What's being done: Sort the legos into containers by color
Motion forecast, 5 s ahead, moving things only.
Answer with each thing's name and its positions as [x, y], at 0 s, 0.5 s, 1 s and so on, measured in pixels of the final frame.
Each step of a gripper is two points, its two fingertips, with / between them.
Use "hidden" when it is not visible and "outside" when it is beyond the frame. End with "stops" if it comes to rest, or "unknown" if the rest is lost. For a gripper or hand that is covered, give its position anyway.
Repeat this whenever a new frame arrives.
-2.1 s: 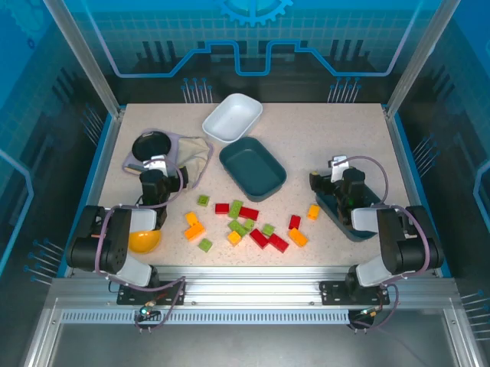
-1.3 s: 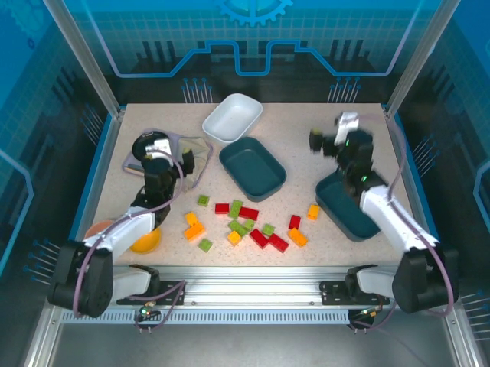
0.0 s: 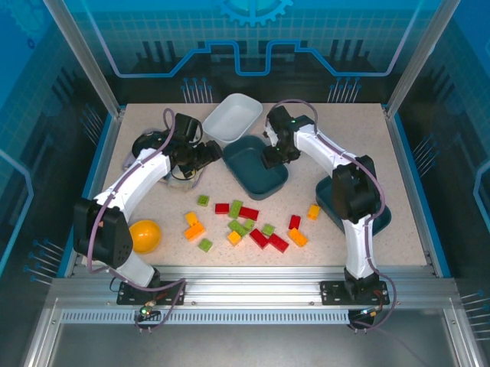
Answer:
white container: [233, 118] [233, 117] [233, 117] [233, 123] [233, 132] [233, 141] stops
dark teal container: [255, 167] [270, 159] [285, 152] [289, 148] [284, 148] [280, 148] stops
dark teal container: [353, 206] [353, 206] [353, 206] [353, 206] [353, 206] [353, 206] [353, 206] [352, 206] [341, 187] [334, 169] [328, 156]
robot's left gripper: [198, 168]/[218, 157] [205, 153]/[222, 143] [220, 124]/[229, 120] [228, 134]/[234, 131] [260, 148]/[265, 145] [255, 154]/[261, 150] [252, 151]/[261, 146] [262, 168]/[272, 163] [258, 170]/[269, 165] [253, 172]/[264, 167] [232, 168]/[245, 161]
robot's right gripper: [269, 165]/[283, 160] [273, 165]/[279, 163] [303, 156]/[305, 156] [305, 148]/[306, 149] [304, 147]/[305, 148] [298, 154]/[300, 155] [309, 160]/[322, 162] [319, 188]/[334, 196] [320, 154]/[326, 160] [319, 122]/[323, 128] [317, 155]/[328, 162]

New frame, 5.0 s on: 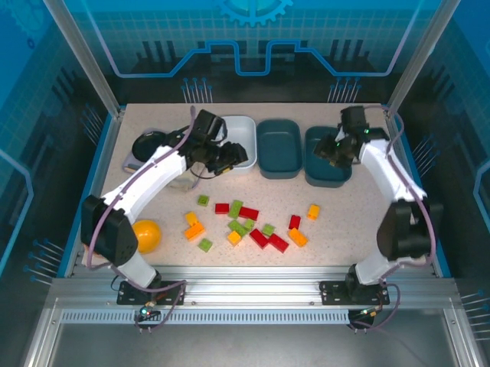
yellow lego brick: [313, 212] [313, 212] [315, 203] [323, 169] [325, 165] [326, 164] [326, 164] [326, 164] hidden hidden [326, 164]
small green lego brick: [203, 200] [203, 200] [203, 200] [203, 200] [203, 200] [203, 200] [203, 200] [208, 187] [220, 154] [236, 154] [234, 168]
robot's left gripper: [232, 168]/[245, 161] [223, 190]/[240, 179] [225, 191]/[241, 180] [236, 173]/[252, 162] [223, 179]/[239, 169] [194, 200]/[207, 184] [199, 206]/[207, 191] [202, 204]/[206, 197] [212, 166]/[218, 159] [231, 156]/[238, 151] [229, 171]/[237, 167]
robot's right gripper: [317, 154]/[328, 161] [306, 206]/[324, 212] [309, 210]/[316, 212] [324, 160]/[331, 163] [319, 159]/[333, 165] [263, 166]/[280, 161] [247, 194]/[262, 184] [247, 194]/[262, 184] [275, 184]/[294, 181] [295, 201]/[313, 206] [289, 211]/[307, 215]

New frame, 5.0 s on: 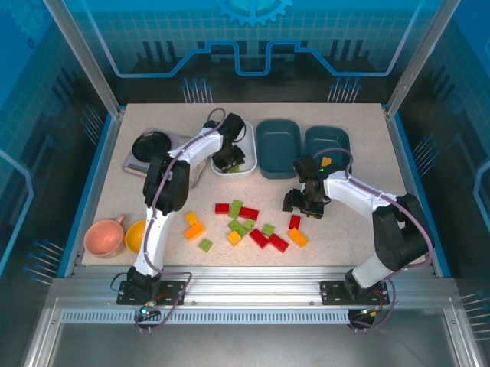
red lego brick: [295, 222] [295, 222] [288, 197] [281, 173] [277, 158] stops
long red lego brick: [249, 213] [249, 213] [249, 213] [249, 213] [249, 213] [249, 213] [249, 213] [250, 212] [258, 199] [271, 161] [266, 165]
robot's left gripper: [229, 171]/[237, 167] [224, 174]/[240, 165] [217, 159]/[236, 147] [199, 194]/[217, 180] [193, 208]/[210, 194] [203, 215]/[221, 204] [197, 218]/[214, 206] [190, 222]/[206, 207] [193, 220]/[209, 206] [211, 197]/[227, 185] [227, 198]/[244, 190]
robot's right gripper: [288, 211]/[307, 215] [286, 216]/[300, 220] [286, 209]/[293, 211] [270, 153]/[277, 154] [268, 152]/[283, 153] [257, 192]/[273, 185] [243, 216]/[258, 203] [244, 217]/[255, 206] [253, 200]/[260, 195] [261, 157]/[269, 156] [260, 158]/[275, 158]

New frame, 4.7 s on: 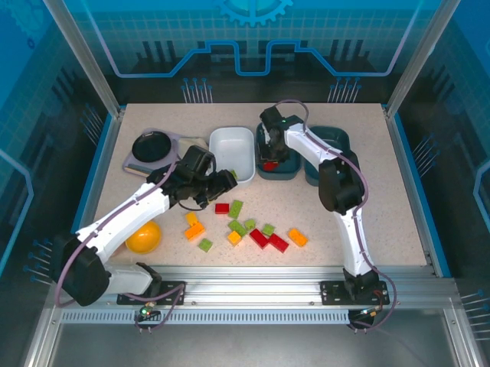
small green lego brick: [268, 229] [268, 229] [268, 229] [268, 229] [269, 226] [240, 171] [237, 164] hidden [237, 165] stops
robot's left gripper: [216, 197]/[233, 186] [239, 200]/[256, 194] [267, 219]/[280, 222] [262, 226]/[275, 230] [265, 225]/[273, 227] [235, 168]/[243, 166] [232, 165]/[242, 162] [215, 161]/[232, 153] [150, 216]/[166, 201] [145, 228]/[161, 211] [173, 212]/[188, 199]
robot's right gripper: [262, 162]/[271, 162] [267, 150]/[282, 150] [296, 207]/[315, 208] [305, 217]/[323, 219] [302, 217]/[320, 219] [283, 204]/[301, 202] [270, 186]/[288, 184] [230, 207]/[246, 197] [188, 223]/[204, 212] [187, 222]/[199, 215] [204, 200]/[211, 196]

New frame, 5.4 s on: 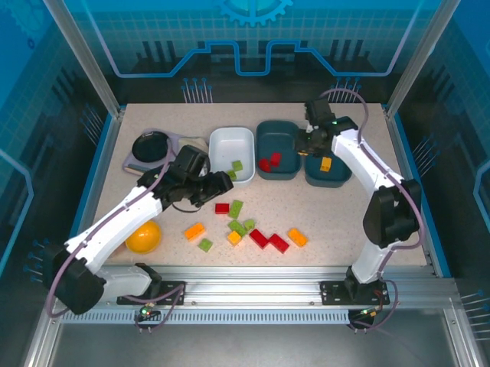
yellow lego brick: [303, 151] [316, 166] [318, 171] hidden hidden hidden hidden hidden hidden hidden [318, 173]
long green lego brick: [236, 209] [236, 209] [236, 209] hidden hidden hidden hidden [233, 196] [227, 164] [223, 160] [219, 162]
robot's left gripper: [213, 196]/[229, 187] [227, 188]/[243, 180] [221, 193]/[238, 185] [218, 208]/[233, 203] [222, 223]/[239, 221] [227, 215]/[244, 215] [232, 212]/[242, 213] [231, 190]/[240, 190] [220, 161]/[228, 160] [215, 161]/[227, 160] [205, 145]/[224, 139]
robot's right gripper: [299, 147]/[307, 148] [313, 166]/[321, 168] [309, 167]/[323, 170] [292, 157]/[308, 157] [284, 200]/[299, 198] [283, 199]/[300, 197] [285, 200]/[300, 198] [283, 198]/[298, 196] [261, 182]/[279, 181] [261, 185]/[278, 184] [235, 206]/[254, 196]

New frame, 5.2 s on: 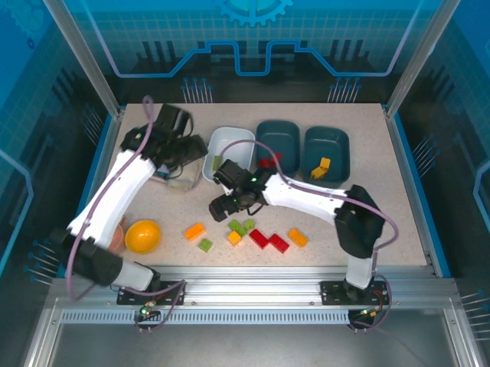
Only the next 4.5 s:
robot's left gripper: [182, 161]/[201, 151] [160, 209]/[178, 196] [160, 214]/[177, 201] [172, 215]/[189, 204] [214, 188]/[231, 180] [223, 178]/[240, 170] [220, 184]/[237, 177] [231, 206]/[249, 203] [232, 212]/[250, 209] [232, 212]/[250, 209]
robot's right gripper: [218, 212]/[241, 200] [215, 209]/[236, 202] [218, 207]/[230, 202] [227, 207]/[238, 202] [273, 165]/[285, 164] [275, 165]/[290, 164] [272, 147]/[290, 146] [286, 217]/[307, 211] [287, 236]/[307, 230] [289, 234]/[306, 230]

